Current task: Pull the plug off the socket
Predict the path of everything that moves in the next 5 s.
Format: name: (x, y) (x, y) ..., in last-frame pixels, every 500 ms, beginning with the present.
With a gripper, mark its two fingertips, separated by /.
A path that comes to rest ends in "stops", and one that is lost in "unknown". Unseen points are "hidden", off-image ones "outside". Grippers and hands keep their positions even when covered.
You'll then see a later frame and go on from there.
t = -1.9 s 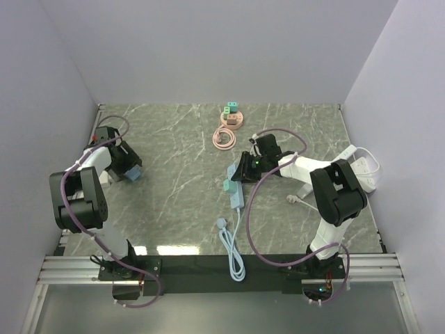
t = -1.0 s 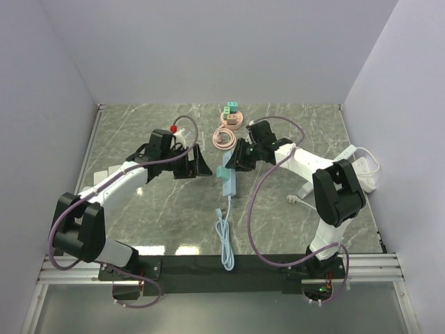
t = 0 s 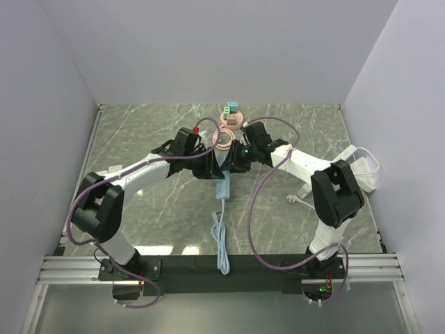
blue power strip: (222, 177) (228, 176) (241, 178) (285, 164) (319, 149) (323, 148) stops
light teal plug: (218, 175) (178, 159) (146, 167) (150, 188) stops
robot's left gripper: (217, 177)/(223, 176) (182, 155)/(186, 152) (137, 170)/(142, 166) (125, 182)/(142, 168) (124, 177)/(142, 162) (125, 175)/(143, 160) (126, 174)/(144, 158) (128, 173)/(145, 157) (129, 176)/(146, 160) (130, 176)/(146, 161) (133, 180)/(149, 165)
robot's right gripper: (221, 169)/(226, 171) (229, 171)/(234, 173) (235, 174)/(240, 176) (287, 159)/(293, 162) (321, 145)/(326, 148) (314, 135)/(331, 145) (261, 103)/(280, 109) (220, 135)/(238, 135) (214, 141)/(231, 140) (218, 143)/(228, 142) (226, 166)/(233, 165)

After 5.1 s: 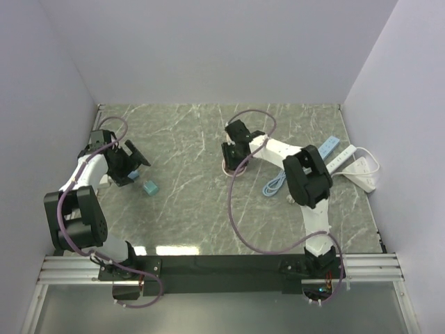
round pink socket: hidden (240, 196) (240, 194) (241, 194) (241, 194) (240, 194) (227, 183) (232, 181) (231, 178) (216, 175) (233, 178)
green plug: hidden hidden (235, 186) (235, 186) (235, 186) hidden hidden hidden hidden hidden (165, 163)
dark teal plug: hidden (242, 180) (243, 180) (243, 180) (244, 180) (243, 180) (224, 168) (228, 165) (226, 162) (208, 159) (227, 163)
pink plug: hidden hidden (239, 197) (239, 197) (239, 197) (236, 196) (220, 185) (225, 183) (224, 181) (208, 179) (225, 180)
robot's left gripper: (134, 180)/(149, 164) (146, 175)/(163, 161) (185, 168)/(204, 160) (222, 171)/(244, 173) (223, 185)/(240, 188) (231, 188)/(237, 190) (215, 181)/(221, 180) (222, 178)/(227, 177) (221, 176)/(227, 175) (202, 171)/(207, 169) (165, 161)/(171, 159)
robot's right gripper: (226, 171)/(233, 170) (215, 229)/(227, 224) (231, 167)/(250, 169) (270, 183)/(289, 193) (274, 186)/(291, 198) (265, 186)/(281, 197) (245, 184)/(258, 192) (235, 177)/(246, 184) (229, 176)/(233, 179) (215, 172)/(219, 174) (231, 176)/(236, 179)

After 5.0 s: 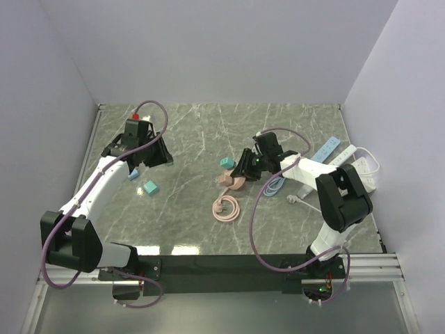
round pink socket: (233, 178) (227, 183) (215, 189) (213, 191) (211, 190) (211, 189) (212, 187) (223, 180) (222, 180) stops
green plug: (168, 162) (142, 175) (133, 186) (133, 186) hidden hidden (133, 186) stops
dark teal plug: (227, 163) (218, 168) (203, 177) (200, 179) (199, 178) (199, 177) (198, 175) (174, 168) (153, 170) (152, 175) (152, 175)
pink plug: (225, 180) (218, 185) (206, 194) (204, 196) (203, 195) (203, 194) (203, 192) (215, 184) (214, 185) (212, 185) (210, 184)
robot's left gripper: (165, 161)/(171, 159) (135, 184)/(143, 178) (134, 175)/(152, 163) (182, 170)/(200, 163) (195, 176)/(212, 169) (199, 179)/(209, 174) (199, 176)/(207, 172) (175, 170)/(183, 165) (144, 172)/(152, 166) (137, 175)/(153, 162) (188, 181)/(202, 176)
robot's right gripper: (231, 176)/(236, 179) (225, 179)/(230, 181) (210, 189)/(215, 189) (208, 190)/(213, 190) (206, 189)/(212, 190) (206, 188)/(211, 189) (208, 186)/(213, 187) (219, 180)/(224, 182) (219, 180)/(224, 182) (217, 182)/(222, 184) (215, 179)/(221, 181)

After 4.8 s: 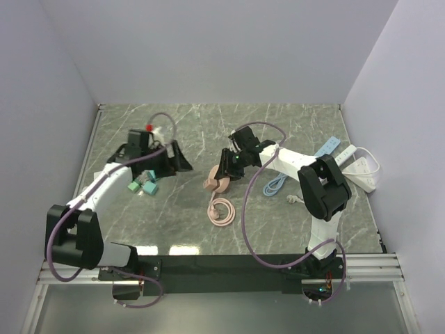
round pink socket: (219, 179) (219, 179) (218, 178) (216, 180) (212, 176) (222, 177) (238, 173) (272, 166) (295, 166) (300, 166) (300, 166)
pink plug: (210, 184) (210, 184) (209, 183) (207, 185) (198, 182) (165, 170) (144, 170) (140, 171) stops
robot's left gripper: (175, 173)/(191, 167) (197, 184)/(212, 179) (202, 187)/(217, 181) (209, 187)/(216, 184) (197, 182)/(204, 179) (170, 167)/(178, 163) (136, 172)/(148, 160) (130, 171)/(146, 155) (133, 164)/(148, 148) (132, 159)/(148, 145) (143, 153)/(159, 141)
robot's right gripper: (215, 180)/(221, 181) (215, 179)/(221, 181) (214, 178)/(219, 180) (212, 181)/(218, 183) (208, 177)/(213, 179) (220, 177)/(226, 179) (229, 177)/(235, 179) (271, 161)/(277, 164) (299, 163)/(305, 169) (302, 154)/(317, 169) (295, 159)/(312, 170)

